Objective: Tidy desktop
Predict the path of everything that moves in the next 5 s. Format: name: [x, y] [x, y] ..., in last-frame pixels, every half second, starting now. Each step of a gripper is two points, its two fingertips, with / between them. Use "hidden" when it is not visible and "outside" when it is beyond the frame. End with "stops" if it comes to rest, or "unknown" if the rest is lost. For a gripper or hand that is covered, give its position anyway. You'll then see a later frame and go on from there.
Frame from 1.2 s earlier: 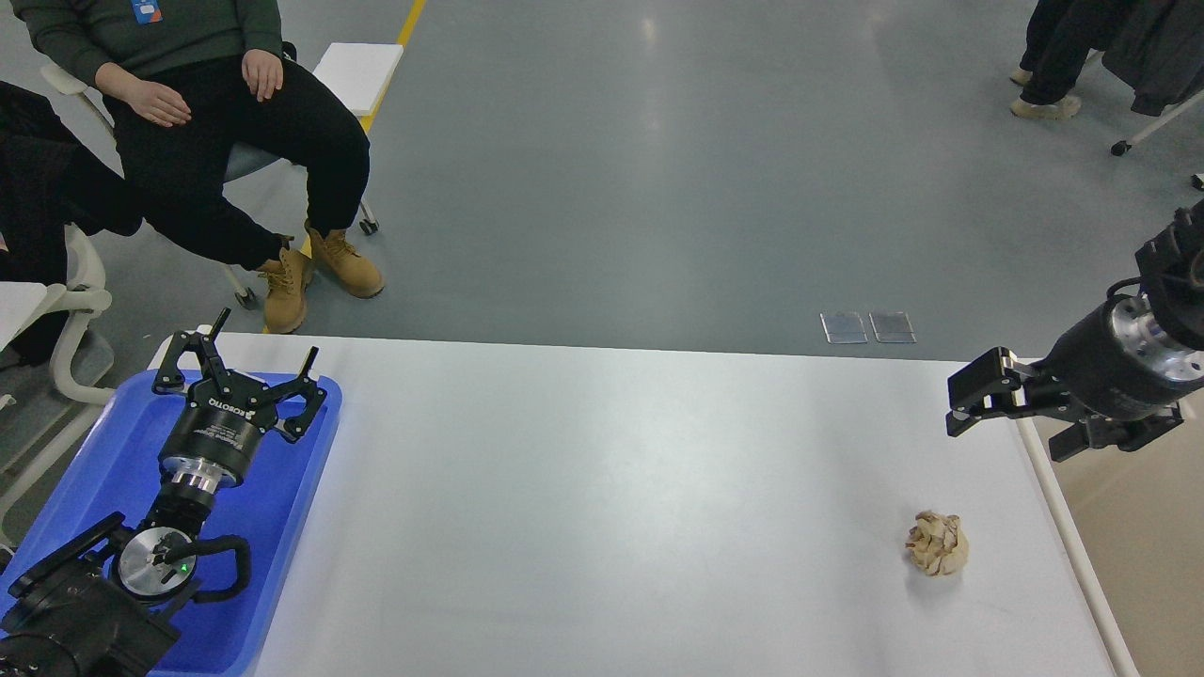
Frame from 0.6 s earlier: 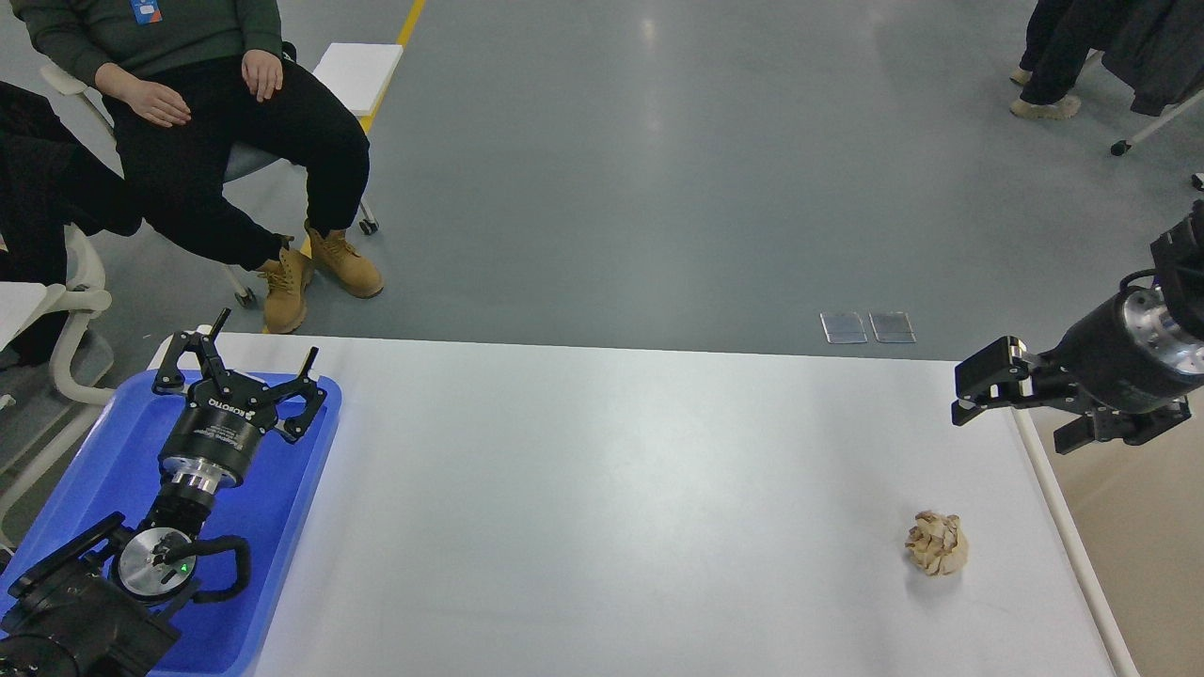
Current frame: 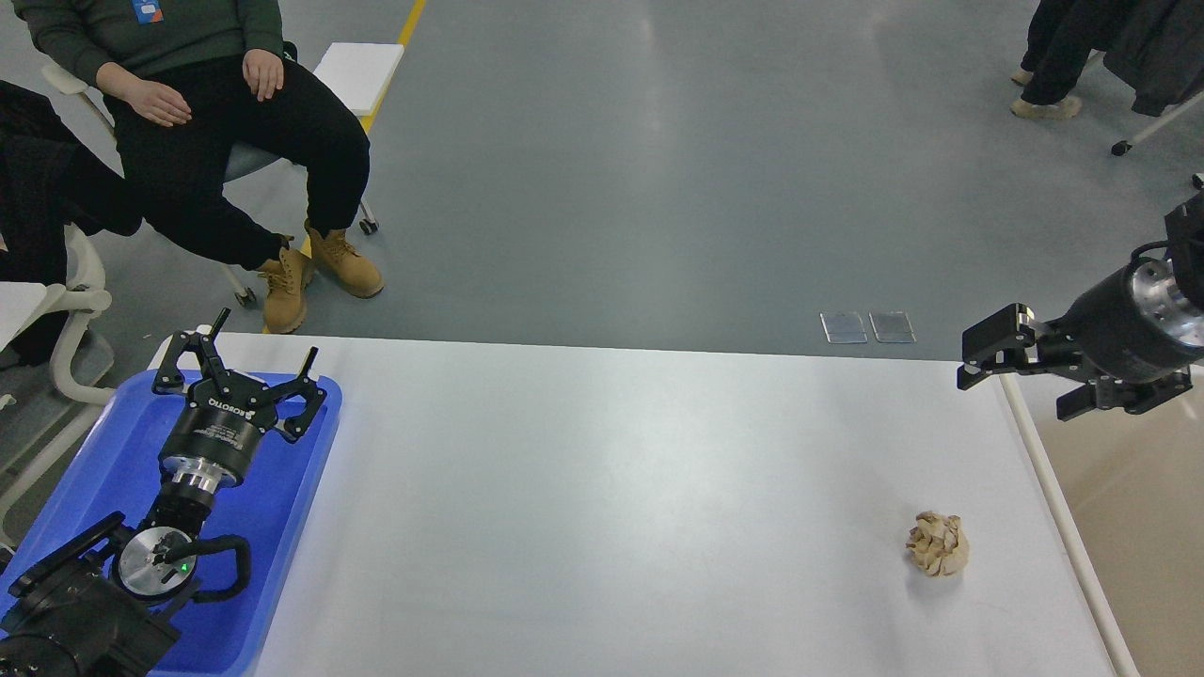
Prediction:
crumpled brown paper ball: [937, 543] [937, 543] [937, 543] [937, 543] [937, 543] [943, 536] [953, 522] [970, 494] [1002, 389] [1034, 298] [1074, 288]
robot's right gripper: [952, 374]/[1041, 402] [950, 358]/[1033, 393] [918, 433]/[999, 447] [871, 509]/[945, 509] [884, 523]/[956, 522] [899, 535]/[968, 533] [923, 541]/[923, 541] [954, 493]/[954, 493] [988, 388]/[988, 388] [989, 287]/[989, 287] [1086, 277]/[1086, 277]

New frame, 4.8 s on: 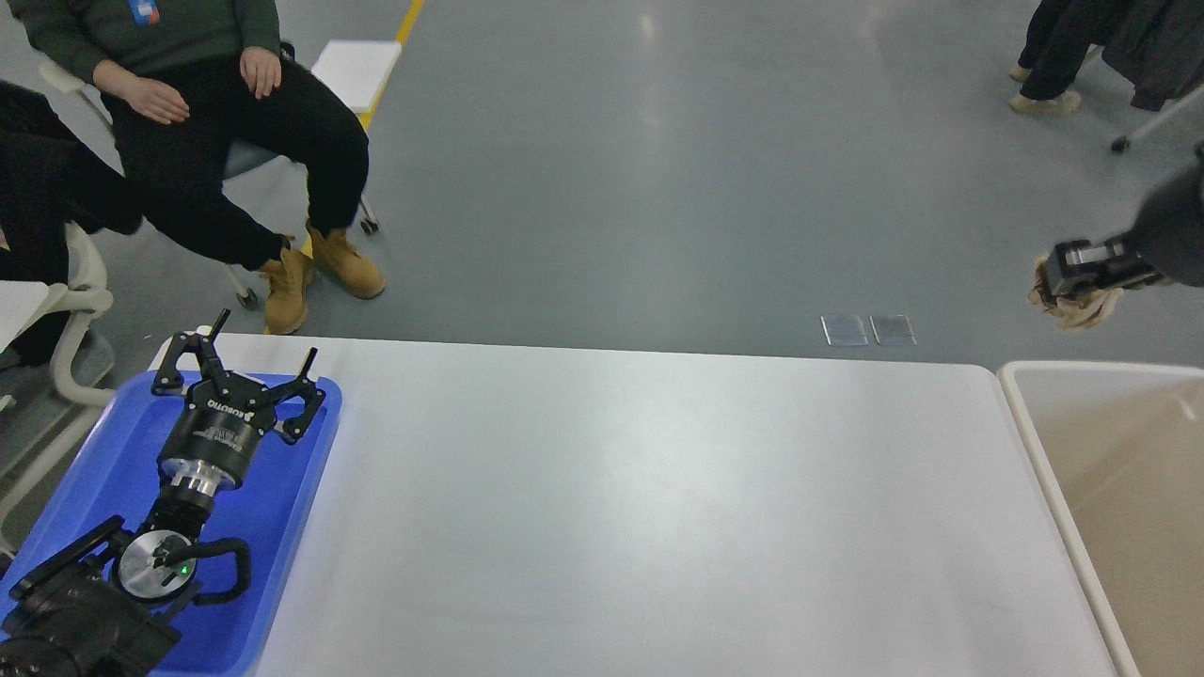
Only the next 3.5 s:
robot's right gripper: [1037, 283]/[1037, 283] [1195, 310]/[1195, 310] outside [1202, 491]/outside [1193, 501]/outside outside outside [1141, 59]/[1067, 138]

